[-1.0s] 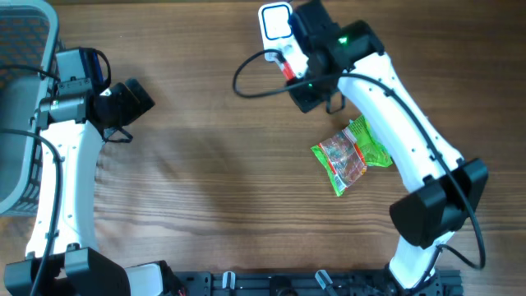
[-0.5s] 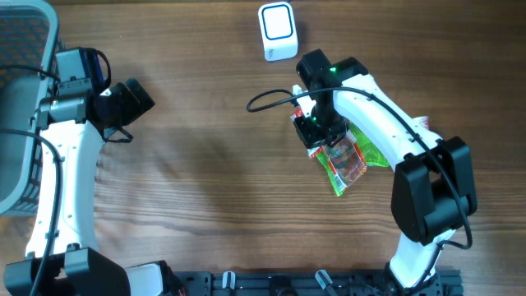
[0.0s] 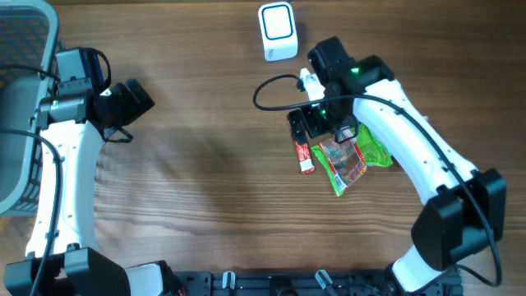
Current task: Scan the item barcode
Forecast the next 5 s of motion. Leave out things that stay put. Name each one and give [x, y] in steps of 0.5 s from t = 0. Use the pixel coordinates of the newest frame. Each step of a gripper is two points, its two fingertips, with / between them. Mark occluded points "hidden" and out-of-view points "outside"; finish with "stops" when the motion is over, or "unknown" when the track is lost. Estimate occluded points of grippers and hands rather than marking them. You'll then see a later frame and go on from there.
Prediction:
robot's left gripper: [111, 126]/[146, 100] [111, 126]/[146, 100] [111, 126]/[146, 100] [111, 126]/[146, 100] [111, 126]/[146, 100] [111, 126]/[145, 100] [111, 126]/[146, 100] [111, 126]/[146, 100] [111, 126]/[146, 100] [116, 130]/[163, 114] [108, 137]/[154, 136]
robot's right gripper: [294, 136]/[331, 124] [279, 96]/[315, 83] [279, 96]/[315, 83] [280, 91]/[317, 78] [362, 68]/[428, 33] [414, 163]/[488, 145] [375, 150]/[424, 138] [362, 156]/[405, 148] stops

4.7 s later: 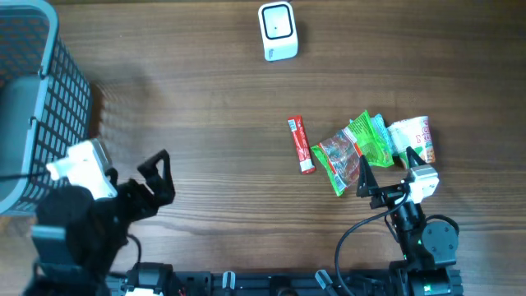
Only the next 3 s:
robot's left gripper: [118, 165]/[165, 150] [98, 143]/[146, 153] [129, 142]/[170, 146] [153, 157]/[192, 157] stops

